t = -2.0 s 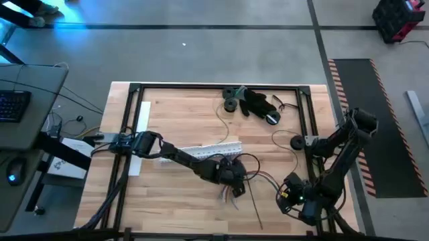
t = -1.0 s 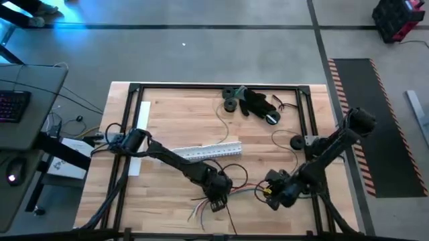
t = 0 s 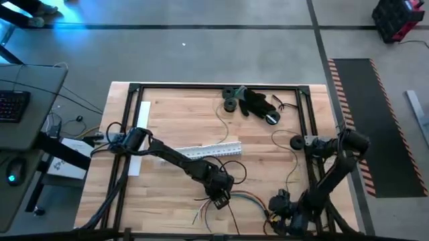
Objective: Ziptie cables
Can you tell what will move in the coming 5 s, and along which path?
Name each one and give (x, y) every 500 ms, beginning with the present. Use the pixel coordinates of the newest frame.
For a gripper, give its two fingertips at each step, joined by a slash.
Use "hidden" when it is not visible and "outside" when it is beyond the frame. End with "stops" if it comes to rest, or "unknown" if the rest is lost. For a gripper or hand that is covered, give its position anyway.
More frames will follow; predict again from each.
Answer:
multicolored wire bundle: (231, 202) (232, 202) (233, 203) (235, 204) (236, 200) (235, 197) (227, 191) (217, 182) (223, 183) (228, 183) (232, 183)
black zip tie: (232, 214) (231, 215) (231, 216) (232, 217) (236, 216) (235, 216) (225, 210) (214, 201) (224, 202) (233, 203) (239, 203)
left gripper: (216, 202)/(213, 196) (214, 204)/(211, 199) (212, 207)/(209, 201) (210, 210)/(207, 205) (209, 214)/(206, 209) (212, 216)/(209, 210) (201, 207)/(197, 202) (186, 195)/(182, 190) (196, 195)/(192, 190) (206, 195)/(203, 190) (213, 193)/(210, 188)
right gripper: (271, 218)/(273, 210) (271, 218)/(272, 210) (270, 217)/(272, 210) (270, 215)/(272, 208) (270, 205)/(272, 198) (269, 199)/(271, 193) (261, 195)/(264, 189) (251, 190)/(254, 185) (255, 190)/(257, 184) (258, 189)/(261, 184) (262, 187)/(265, 182)

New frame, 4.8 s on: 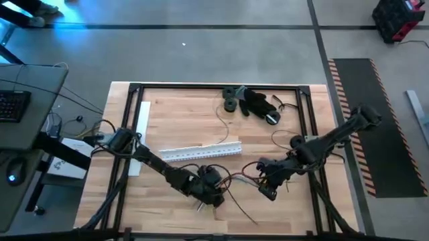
multicolored wire bundle: (232, 183) (233, 181) (234, 178) (222, 178) (207, 156) (204, 151) (204, 150) (203, 150) (203, 151) stops
black zip tie: (239, 204) (239, 202) (238, 204) (220, 205) (204, 182) (203, 177) (204, 176) (205, 174) (209, 175) (208, 176) (204, 177)
left gripper: (212, 195)/(209, 190) (213, 191)/(210, 186) (209, 192)/(206, 186) (191, 192)/(187, 184) (178, 176)/(171, 153) (177, 171)/(170, 146) (177, 170)/(171, 146) (177, 170)/(172, 145) (179, 172)/(174, 147) (176, 173)/(170, 147) (169, 172)/(162, 147)
right gripper: (260, 189)/(263, 183) (265, 184)/(268, 179) (268, 180)/(271, 175) (261, 177)/(263, 173) (243, 157)/(244, 152) (241, 151)/(242, 146) (245, 151)/(243, 142) (249, 151)/(245, 137) (248, 150)/(244, 136) stops

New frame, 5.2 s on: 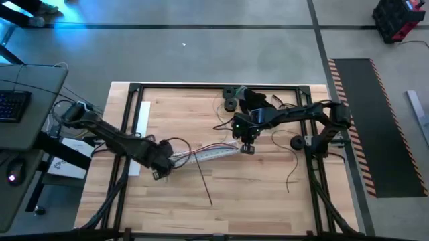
multicolored wire bundle: (200, 152) (200, 152) (201, 154) (201, 156) (201, 156) (201, 157) (201, 157) (197, 157) (191, 156) stops
black zip tie: (203, 177) (204, 178) (204, 178) (202, 180) (202, 180) (202, 181) (201, 181) (194, 180) (184, 179) (186, 179) (188, 180)
white slotted cable duct: (200, 155) (200, 155) (200, 156) (199, 157) (199, 158) (199, 158) (199, 158) (196, 157) (191, 156) stops
left gripper: (164, 171)/(157, 147) (164, 170)/(160, 158) (165, 170)/(161, 159) (165, 170)/(161, 159) (167, 171)/(163, 162) (169, 171)/(165, 164) (169, 170)/(165, 163) (164, 167)/(160, 160) (159, 162)/(156, 155) stops
right gripper: (245, 150)/(241, 135) (236, 147)/(227, 139) (227, 147)/(221, 145) (232, 156)/(222, 154) (231, 155)/(219, 150) (231, 155)/(218, 147) (231, 154)/(218, 147) (231, 154)/(217, 147) (231, 154)/(219, 147) (238, 163)/(229, 155) (238, 165)/(231, 157)

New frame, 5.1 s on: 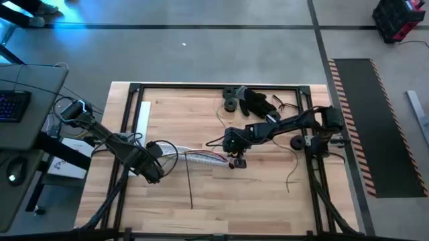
multicolored wire bundle: (193, 155) (196, 154) (198, 153) (197, 153) (196, 154) (195, 155) (195, 155) (199, 153) (202, 153) stops
black zip tie: (188, 180) (191, 181) (193, 178) (189, 177) (187, 177) (185, 178) (185, 178) (188, 177) (193, 175) (197, 174) (198, 174)
white slotted cable duct: (193, 156) (198, 155) (200, 155) (200, 155) (199, 155) (198, 156) (199, 157) (202, 155) (205, 153) stops
left gripper: (160, 164)/(158, 157) (161, 165)/(158, 159) (164, 165)/(160, 157) (161, 165)/(160, 154) (164, 168)/(164, 154) (167, 171)/(167, 156) (165, 168)/(165, 155) (166, 167)/(166, 155) stops
right gripper: (238, 165)/(231, 157) (249, 160)/(241, 149) (251, 159)/(243, 147) (250, 159)/(242, 147) (250, 159)/(242, 147) (249, 159)/(241, 148) (250, 159)/(242, 148) (252, 157)/(244, 146) (253, 152)/(243, 143) (249, 149)/(236, 142) (239, 157)/(227, 147)

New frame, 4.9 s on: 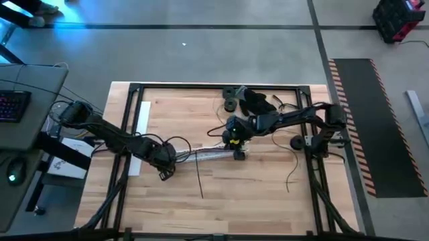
black zip tie: (198, 174) (199, 174) (199, 174) (199, 174) (201, 174) (208, 176) stops
white slotted cable duct: (207, 153) (208, 153) (208, 153) (208, 153) (209, 153) (214, 155) stops
flat white duct cover: (139, 138) (139, 138) (139, 138) (139, 138) (142, 138) (154, 141) (159, 142) (159, 142) (167, 139) (177, 136) (186, 133)
left gripper: (170, 169)/(168, 157) (168, 165)/(167, 154) (167, 160)/(166, 150) (162, 153)/(161, 144) (152, 155)/(147, 145) (162, 152)/(151, 148) (165, 150)/(152, 149) (164, 147)/(152, 149) (170, 145)/(159, 144) (178, 144)/(169, 139) (186, 143)/(178, 134)
right gripper: (239, 157)/(227, 147) (240, 154)/(227, 144) (242, 151)/(228, 140) (243, 145)/(229, 134) (243, 145)/(229, 134) (243, 145)/(229, 134) (243, 145)/(229, 134) (243, 145)/(229, 134) (245, 144)/(229, 133) (247, 143)/(230, 131) (249, 141)/(231, 129)

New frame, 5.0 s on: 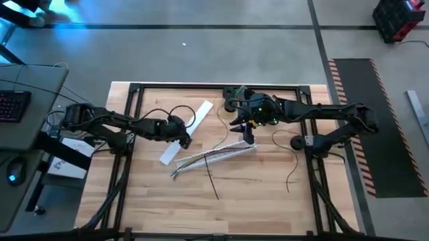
flat white duct cover: (186, 133) (186, 134) (185, 135) (190, 135) (198, 135) (208, 138) (213, 141) (214, 141) (219, 145) (222, 152) (218, 153)
left gripper: (186, 143)/(178, 134) (184, 145)/(176, 136) (183, 147)/(174, 138) (186, 148)/(178, 138) (191, 147)/(185, 136) (199, 149)/(195, 137) (204, 151)/(200, 139) (205, 152)/(201, 140) (203, 156)/(199, 145) (195, 165)/(191, 155) (188, 168)/(185, 160)
right gripper: (249, 141)/(231, 129) (247, 141)/(230, 129) (246, 141)/(228, 128) (248, 140)/(229, 129) (252, 140)/(231, 132) (248, 145)/(229, 139) (243, 149)/(227, 143) (243, 150)/(227, 142) (247, 153)/(233, 144) (246, 160)/(236, 150) (241, 163)/(232, 151)

